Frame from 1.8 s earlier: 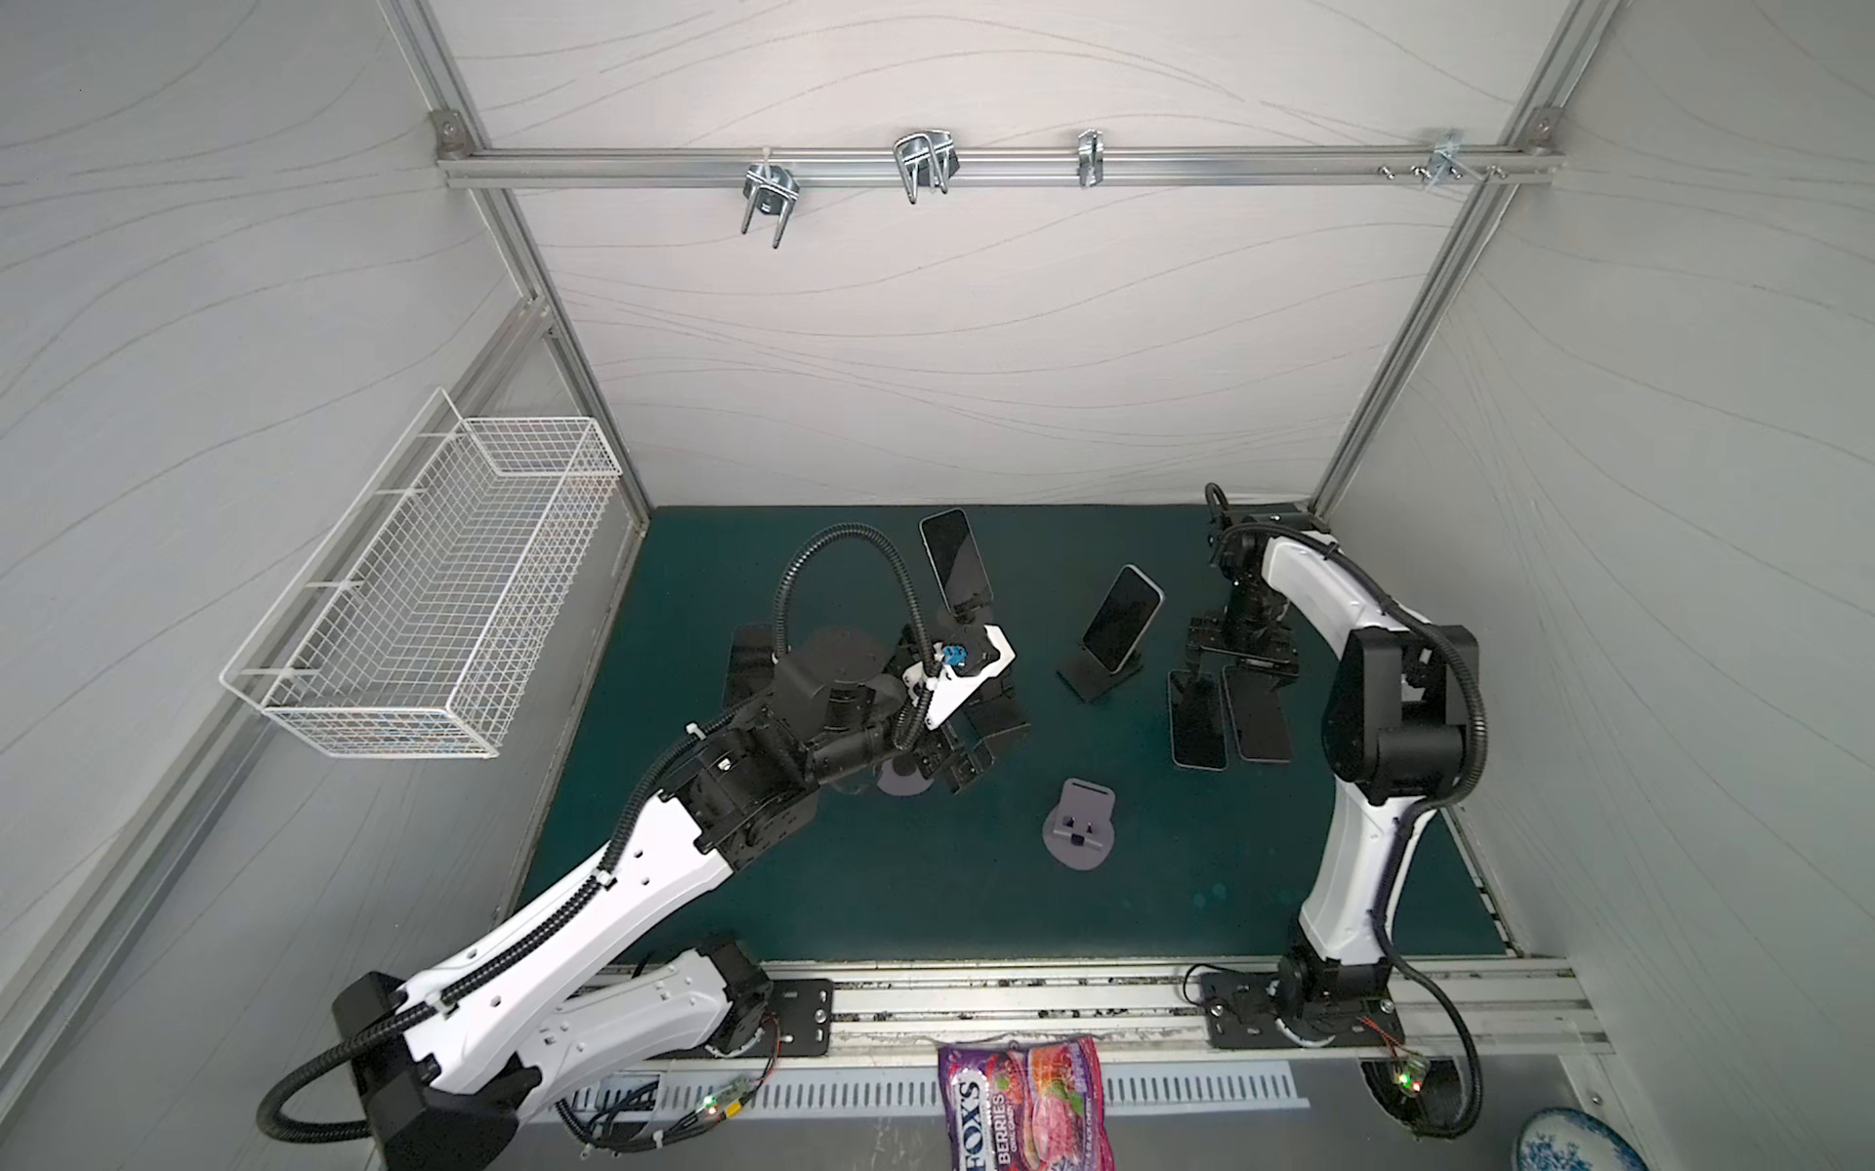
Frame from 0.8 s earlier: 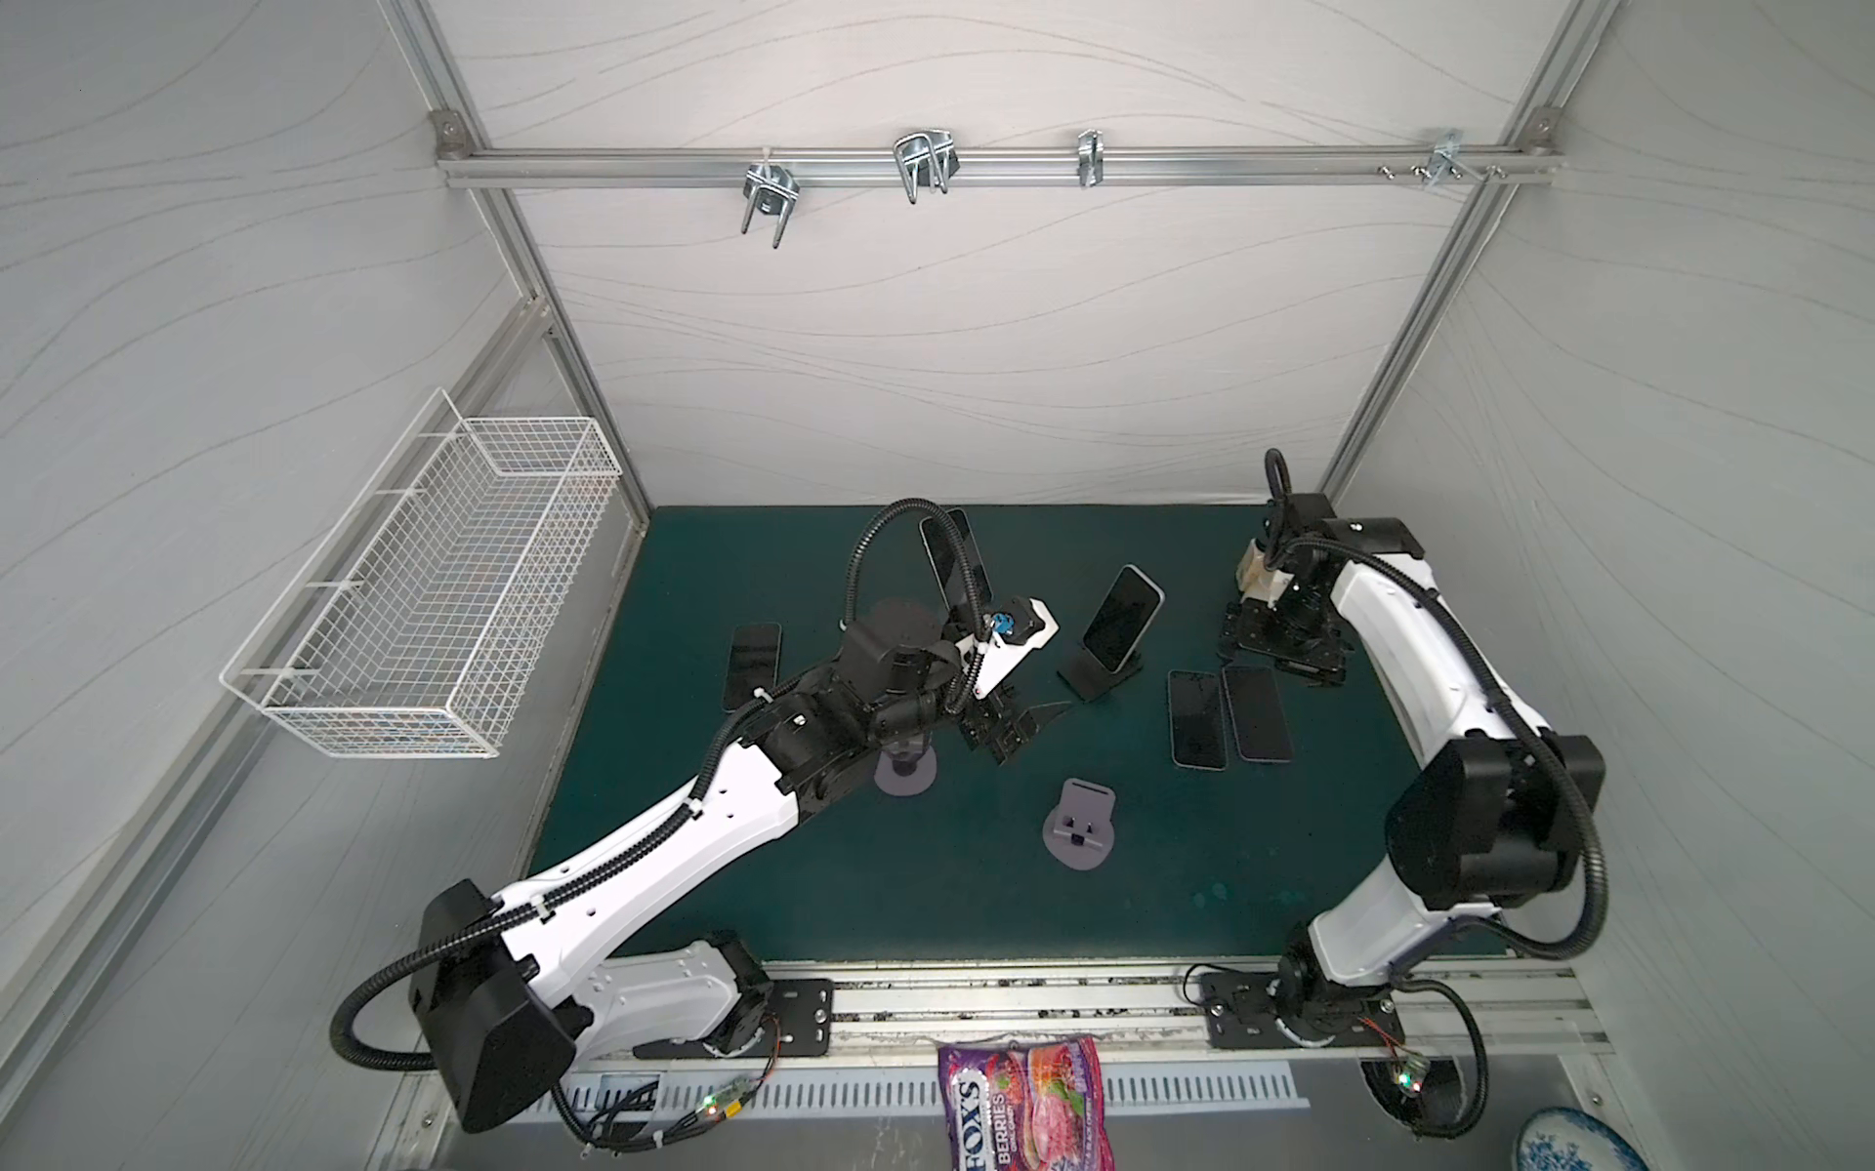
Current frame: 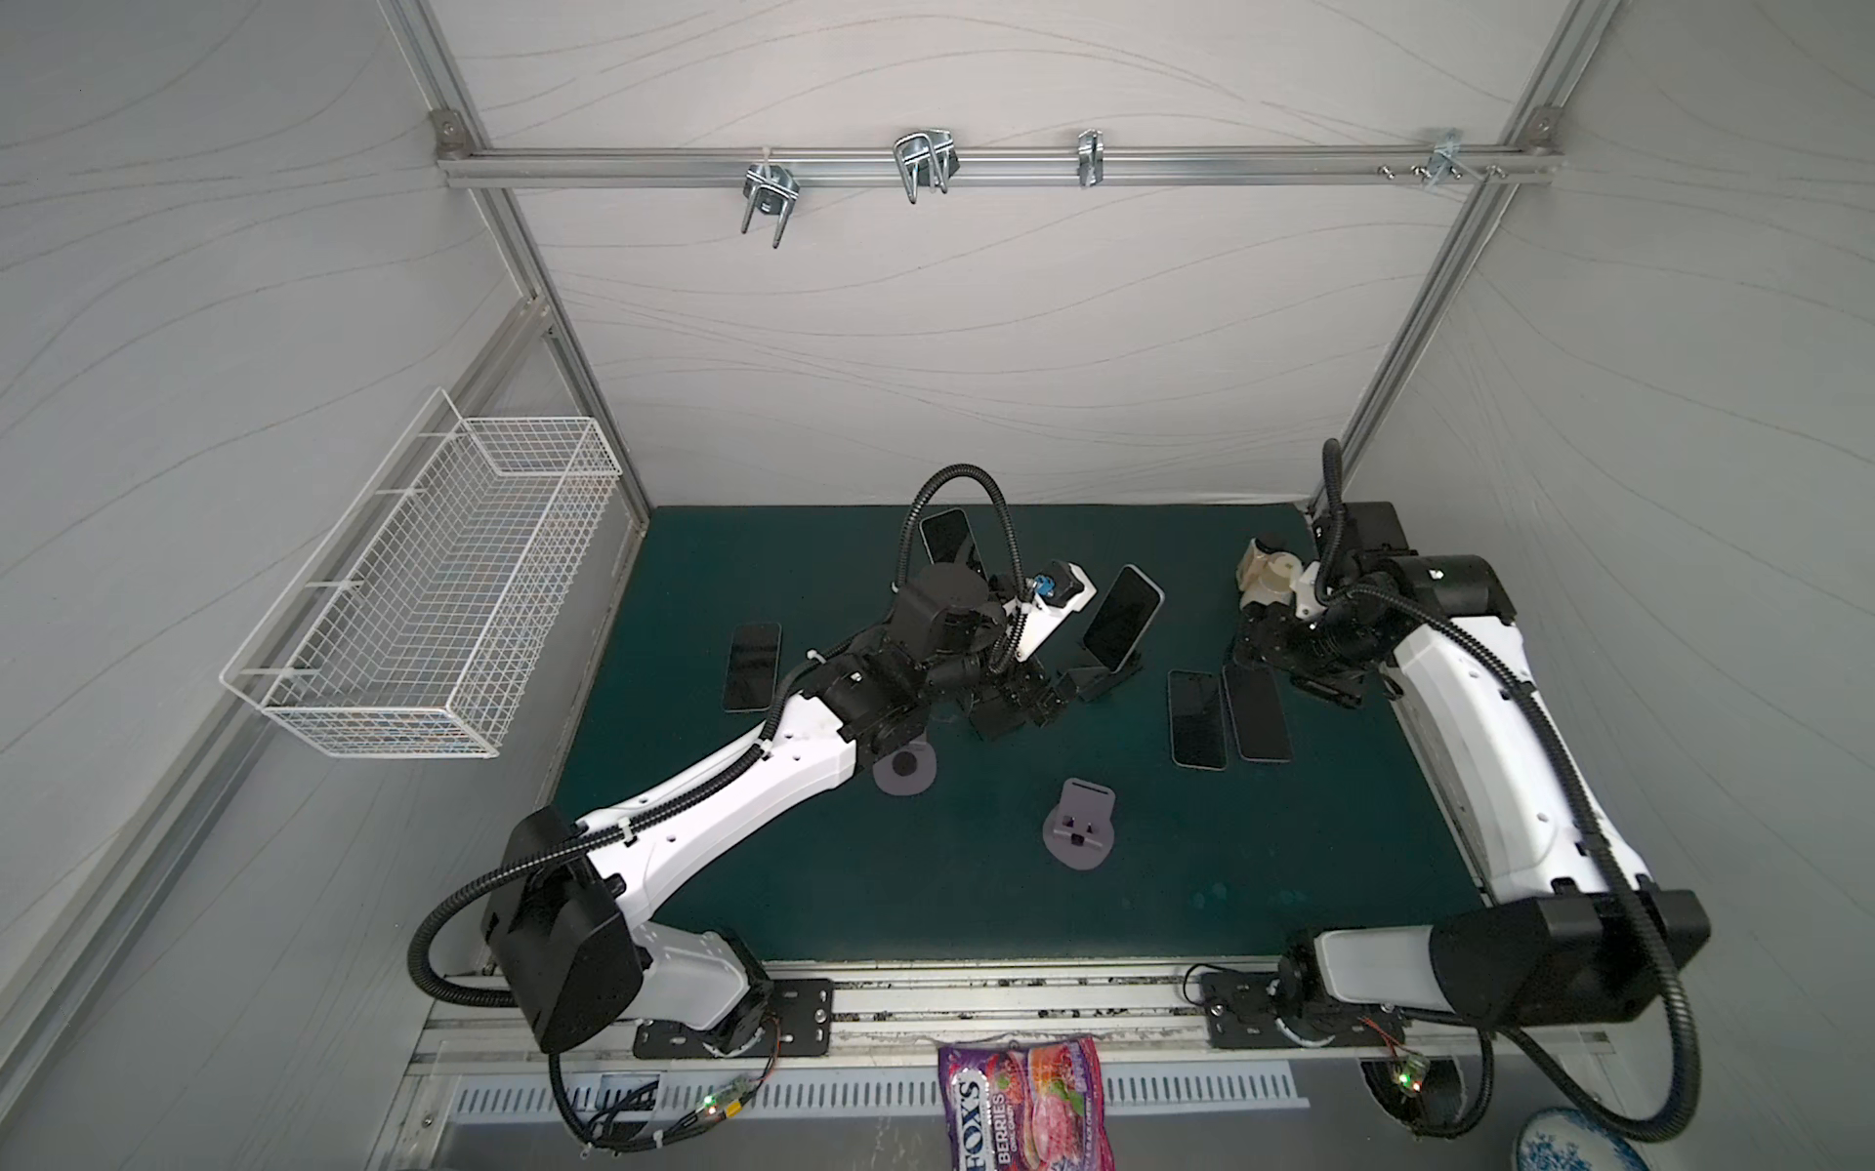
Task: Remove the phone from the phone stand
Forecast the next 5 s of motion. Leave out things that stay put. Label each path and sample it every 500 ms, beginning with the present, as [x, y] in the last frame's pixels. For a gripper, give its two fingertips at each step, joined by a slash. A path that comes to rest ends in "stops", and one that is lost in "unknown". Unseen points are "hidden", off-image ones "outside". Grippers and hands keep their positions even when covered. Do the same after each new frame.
left gripper: [1090, 694]/[1069, 673] [1107, 676]/[1081, 659] [1110, 656]/[1081, 636] [1117, 645]/[1085, 625] [1125, 647]/[1089, 625] [1129, 649]/[1093, 626] [1135, 643]/[1097, 622] [1141, 637]/[1102, 616] stops
right gripper: [1228, 656]/[1263, 676] [1213, 650]/[1245, 673] [1205, 641]/[1235, 667] [1194, 640]/[1223, 663] [1184, 641]/[1212, 660] [1176, 640]/[1202, 658] [1169, 634]/[1195, 651] [1169, 624]/[1192, 643] stops

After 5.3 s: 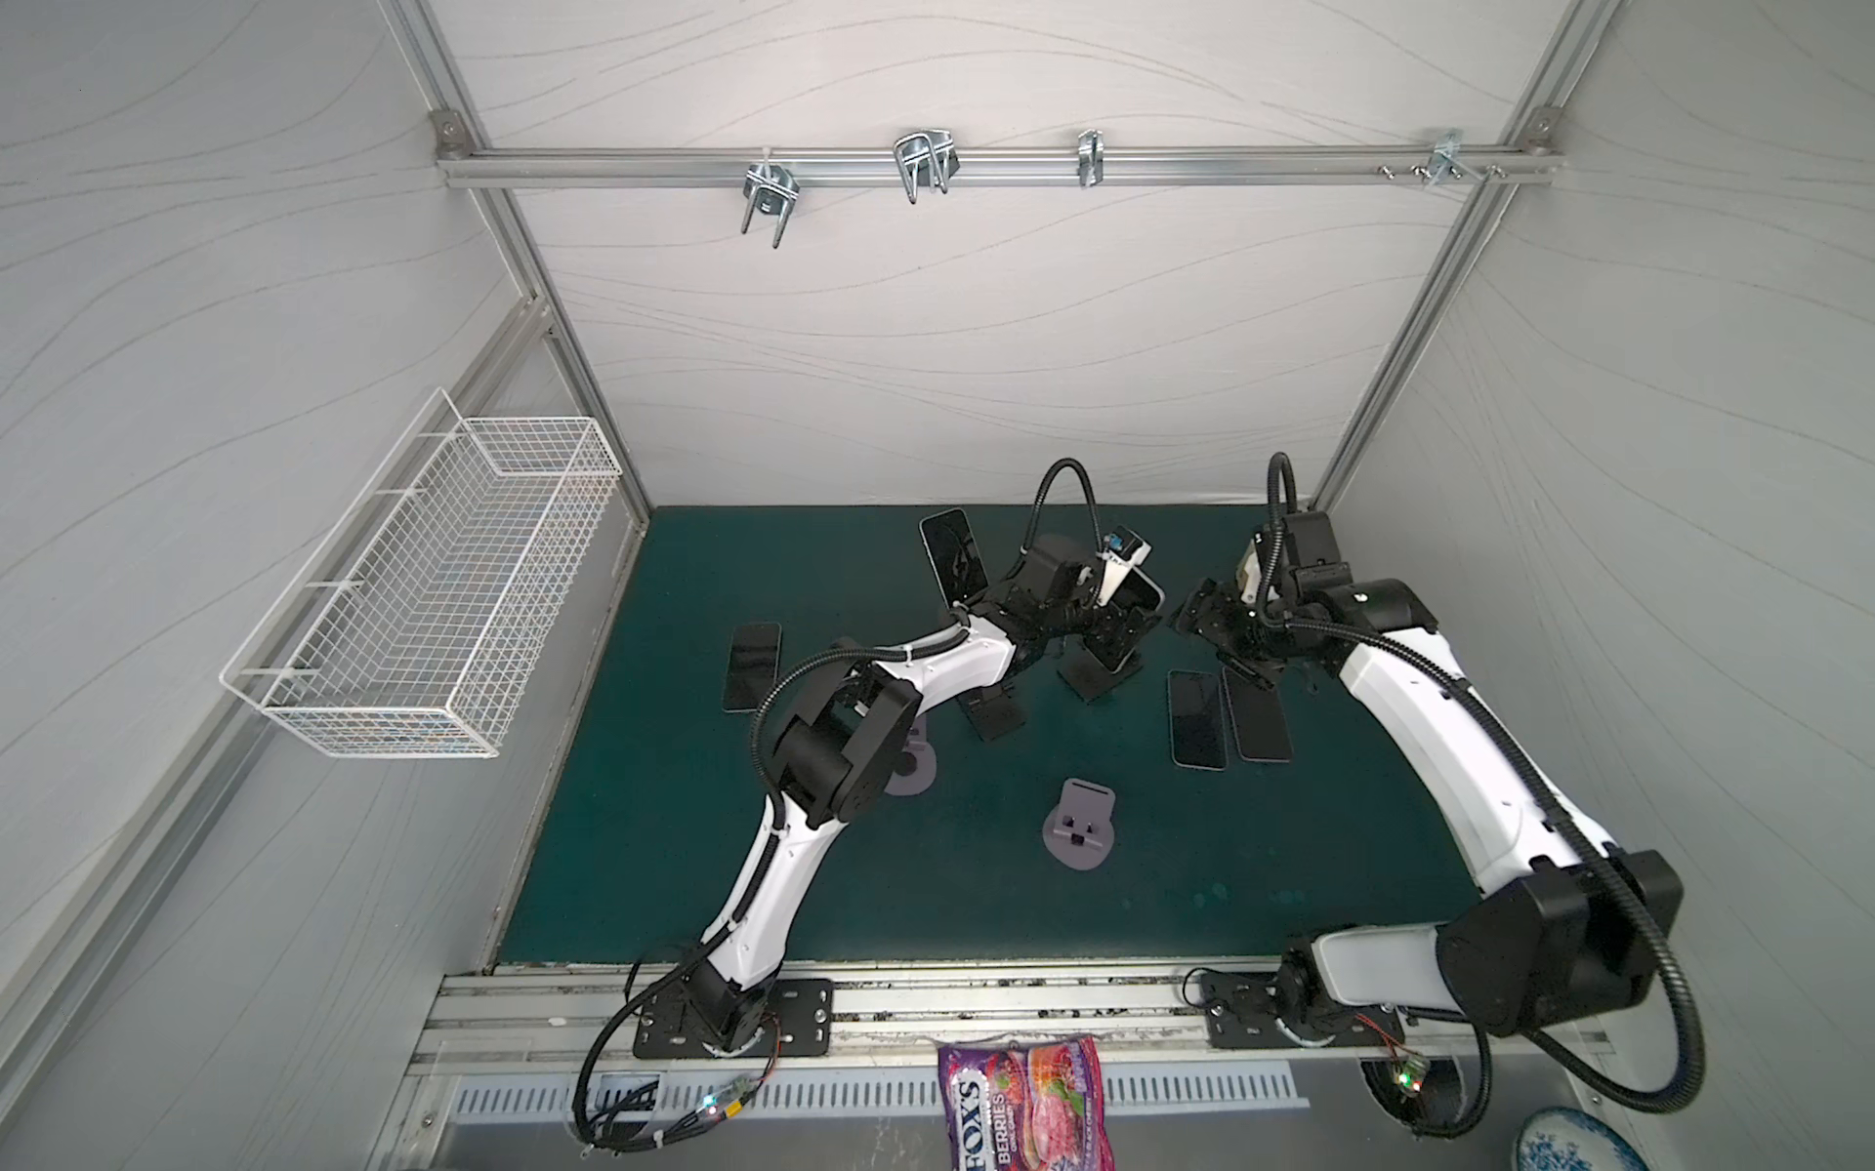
black phone with light rim: [1122, 618] [1122, 618] [1122, 618] [1122, 618] [1122, 618] [1122, 618] [1121, 612] [1118, 605] [1109, 600] [1091, 600] [1072, 600]
left gripper: [1148, 629]/[1102, 606] [1147, 629]/[1102, 606] [1145, 629]/[1102, 606] [1145, 626]/[1102, 606] [1145, 626]/[1102, 606] [1145, 626]/[1102, 606] [1144, 622]/[1100, 602] [1140, 617]/[1096, 597] [1130, 612]/[1085, 592] [1113, 612]/[1067, 593] [1096, 612]/[1049, 594]
right gripper: [1169, 621]/[1192, 638] [1169, 621]/[1192, 638] [1169, 621]/[1192, 638] [1169, 621]/[1192, 638] [1169, 621]/[1192, 638] [1169, 621]/[1192, 638] [1170, 619]/[1192, 638] [1170, 618]/[1191, 638] [1152, 620]/[1175, 642] [1117, 625]/[1140, 650] [1081, 629]/[1105, 659]

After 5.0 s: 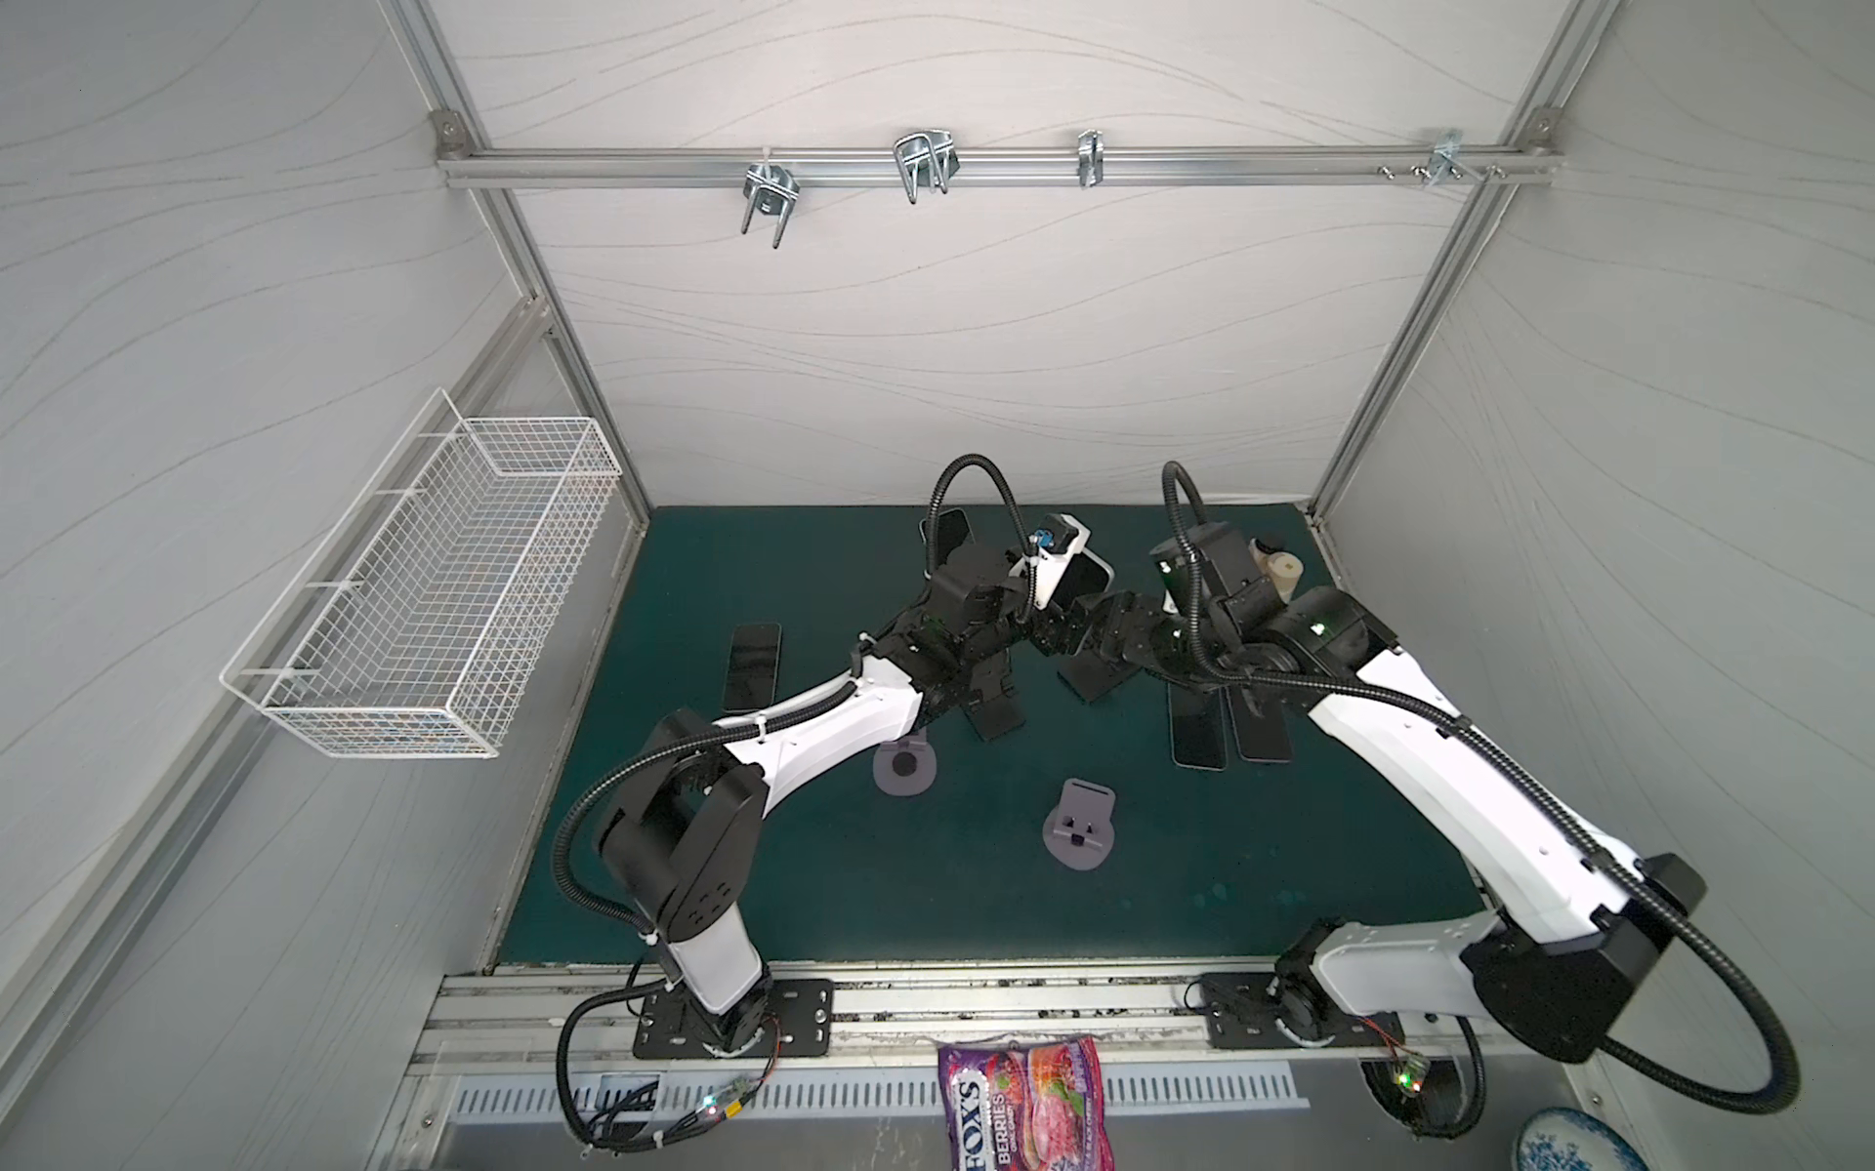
black phone with light rim: [1072, 600] [1014, 615] [951, 626] [889, 639] [834, 656] [801, 694] [791, 732] [775, 755] [758, 768] [745, 779] [738, 779]
left gripper: [1096, 612]/[1049, 594] [1038, 626]/[990, 610] [975, 638]/[925, 623] [914, 648]/[862, 636] [864, 659]/[806, 654] [833, 690]/[772, 687] [823, 726]/[762, 723] [807, 748]/[746, 745] [790, 760]/[728, 757] [777, 769]/[716, 766] [771, 766]/[708, 763]
right gripper: [1081, 629]/[1105, 659] [1023, 646]/[1047, 676] [965, 661]/[988, 692] [925, 693]/[950, 725] [880, 733]/[910, 768] [854, 762]/[891, 800] [846, 776]/[889, 814] [842, 783]/[889, 821] [845, 788]/[892, 826] [856, 788]/[903, 826] [871, 782]/[919, 820]

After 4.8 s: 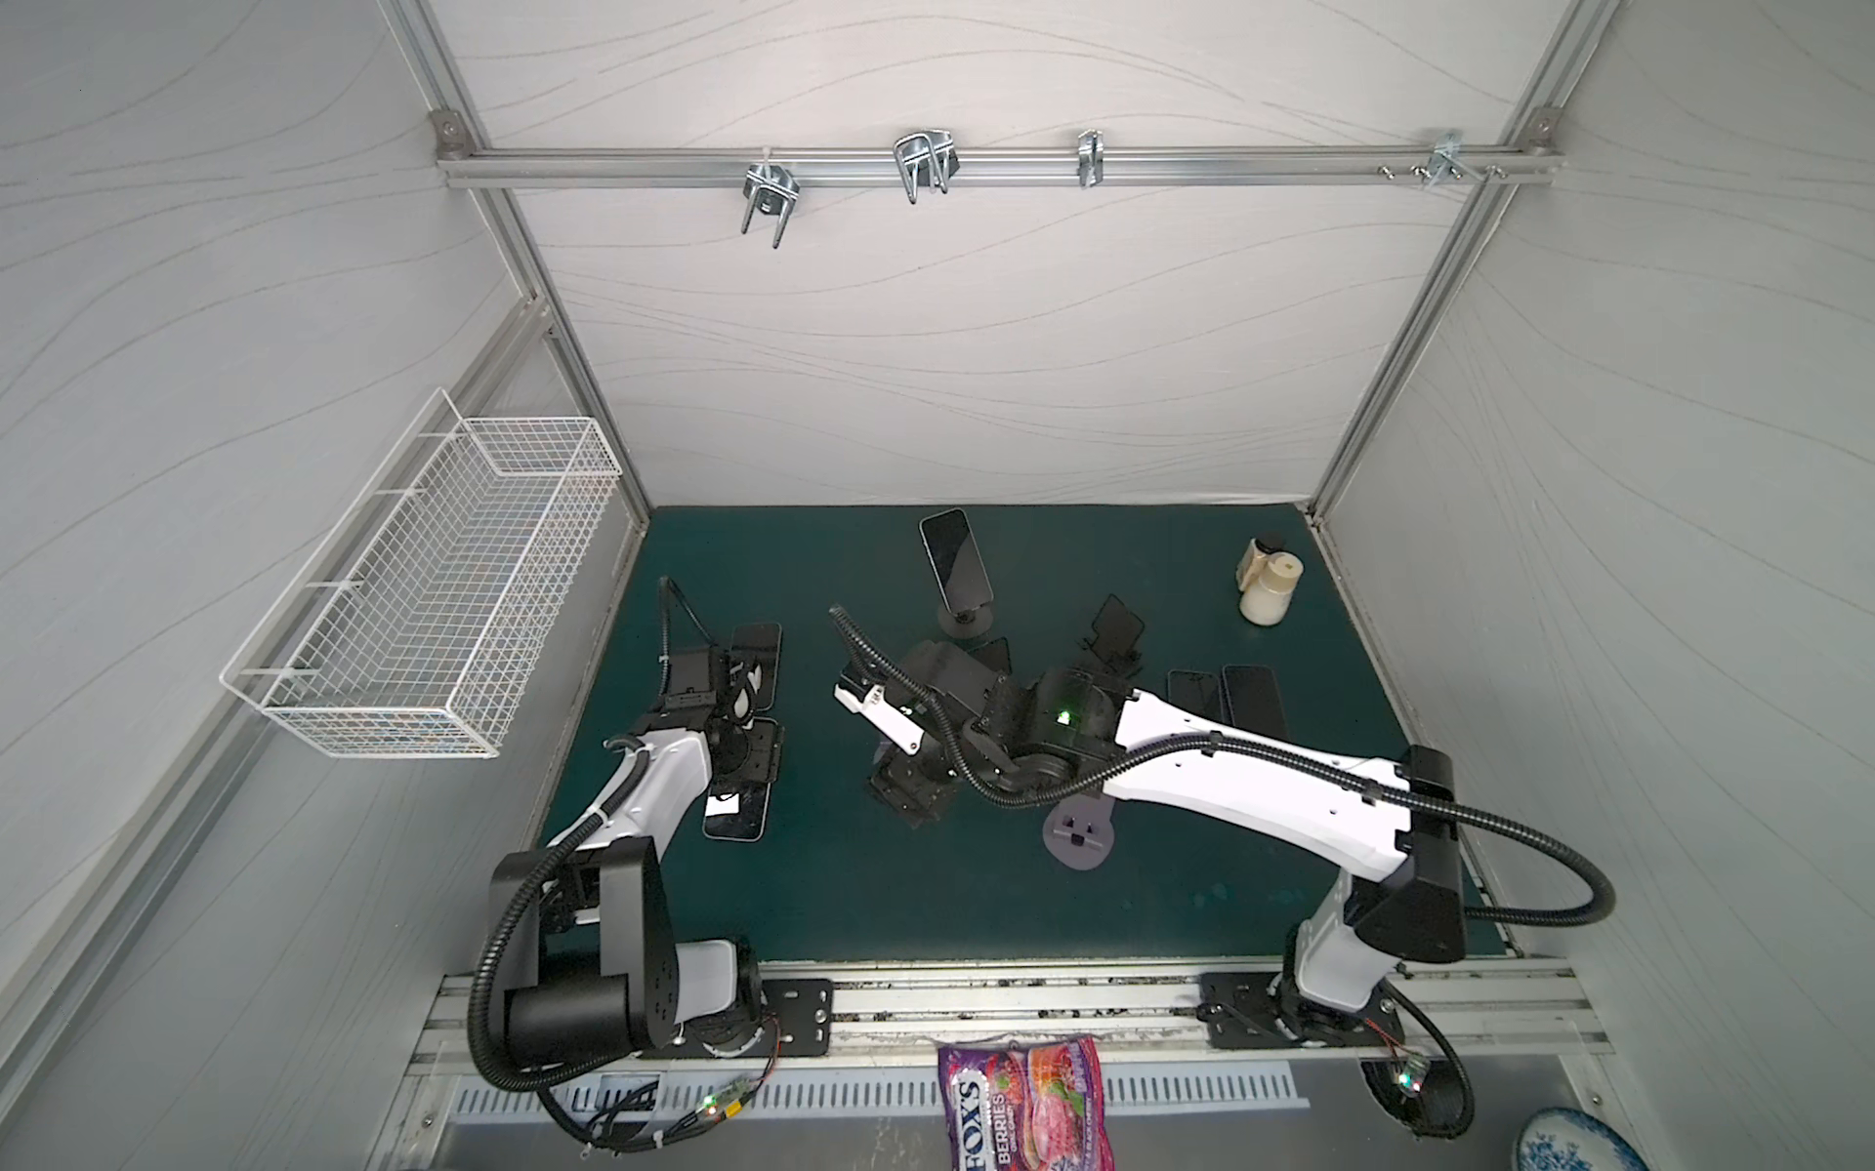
left gripper: [773, 767]/[712, 764] [766, 765]/[703, 762] [766, 760]/[699, 757] [768, 755]/[697, 752] [768, 752]/[699, 749] [768, 748]/[700, 745] [771, 727]/[707, 724] [777, 706]/[738, 687] [788, 689]/[772, 658] [817, 678]/[809, 645] [854, 670]/[853, 636]
right gripper: [870, 782]/[917, 820] [872, 782]/[922, 820] [874, 782]/[924, 820] [876, 782]/[926, 820] [876, 782]/[926, 820] [877, 780]/[927, 819] [884, 746]/[930, 785] [893, 693]/[933, 731] [895, 656]/[931, 696] [897, 627]/[929, 668] [903, 599]/[931, 640]

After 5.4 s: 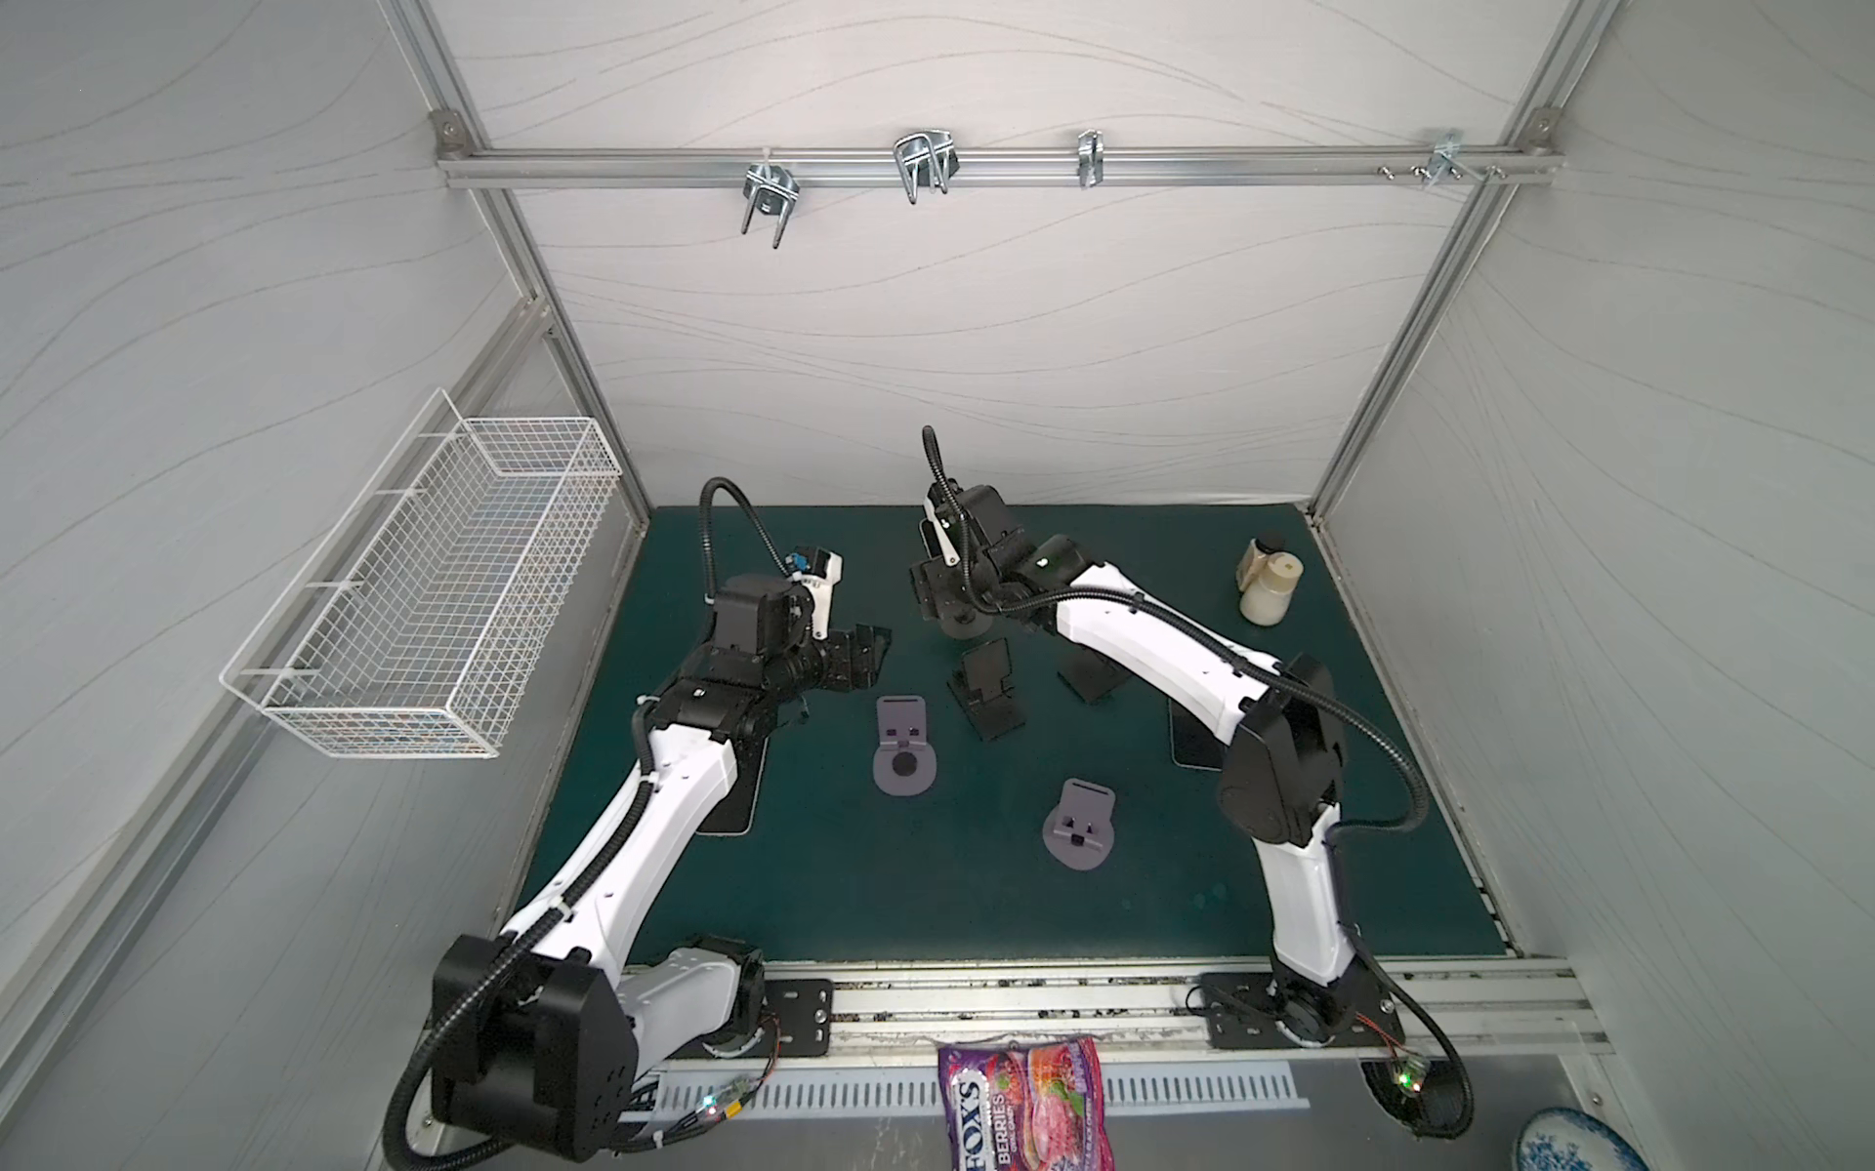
left gripper: [885, 665]/[888, 629] [904, 669]/[910, 631] [915, 683]/[925, 643] [916, 714]/[934, 676] [914, 729]/[932, 692] [914, 737]/[929, 704] stops
right gripper: [908, 577]/[932, 618] [923, 568]/[954, 603] [934, 562]/[972, 593] [932, 562]/[979, 584] [932, 562]/[981, 578] [932, 567]/[981, 572] stops

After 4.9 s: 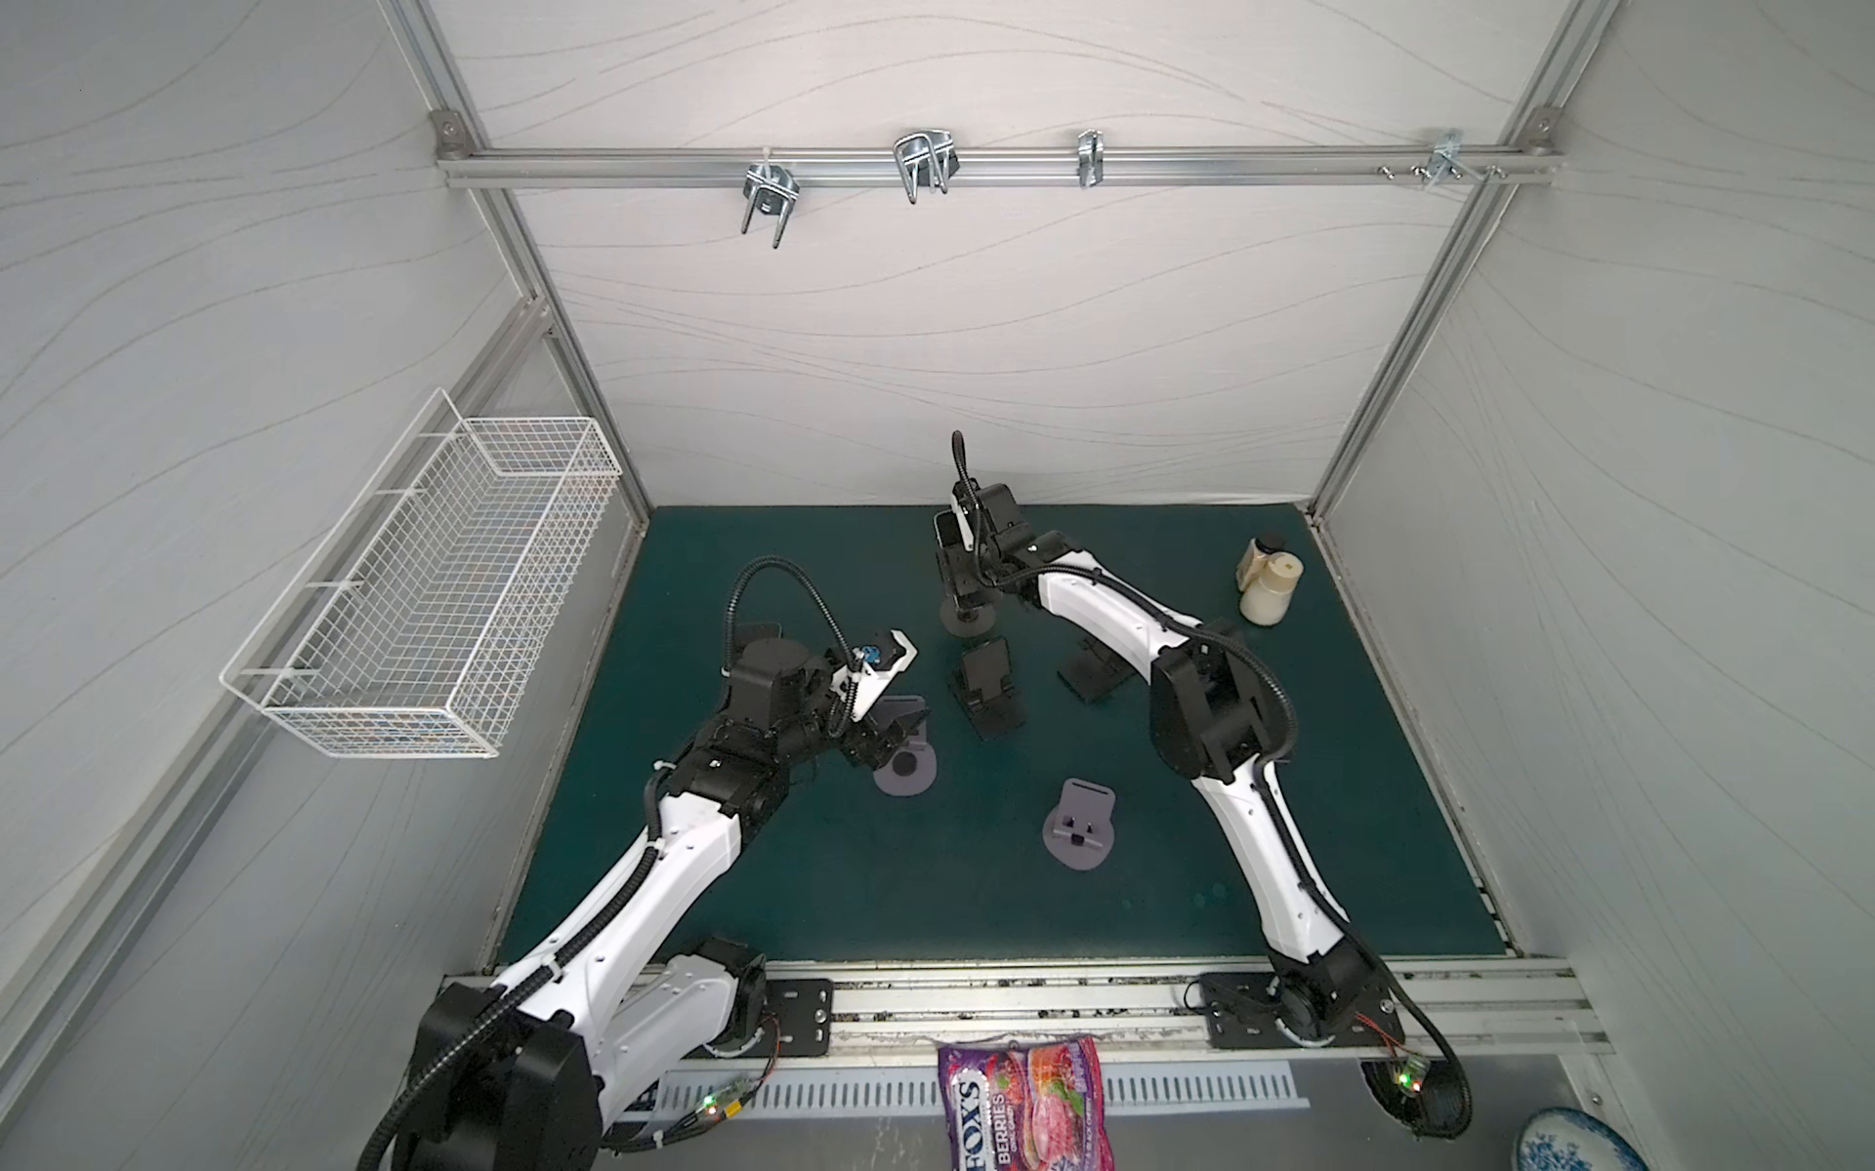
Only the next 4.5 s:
black phone: [961, 556] [961, 554] [961, 551] [962, 541] [974, 516] [1007, 524] [1041, 583] [1092, 648] [1163, 717] [1200, 744]
left gripper: [914, 744]/[929, 711] [914, 744]/[929, 711] [914, 744]/[929, 711] [914, 743]/[929, 711] [911, 737]/[928, 705] [907, 737]/[926, 701] [904, 754]/[927, 716] [931, 772]/[956, 738] [1002, 790]/[1025, 767] [1041, 788]/[1064, 765]
right gripper: [943, 568]/[984, 562] [942, 564]/[984, 558] [941, 560]/[984, 554] [941, 549]/[986, 544] [950, 524]/[1001, 519] [978, 533]/[1035, 527] [1008, 592]/[1072, 584] [1056, 656]/[1125, 647] [1125, 723]/[1198, 714] [1164, 747]/[1237, 741]

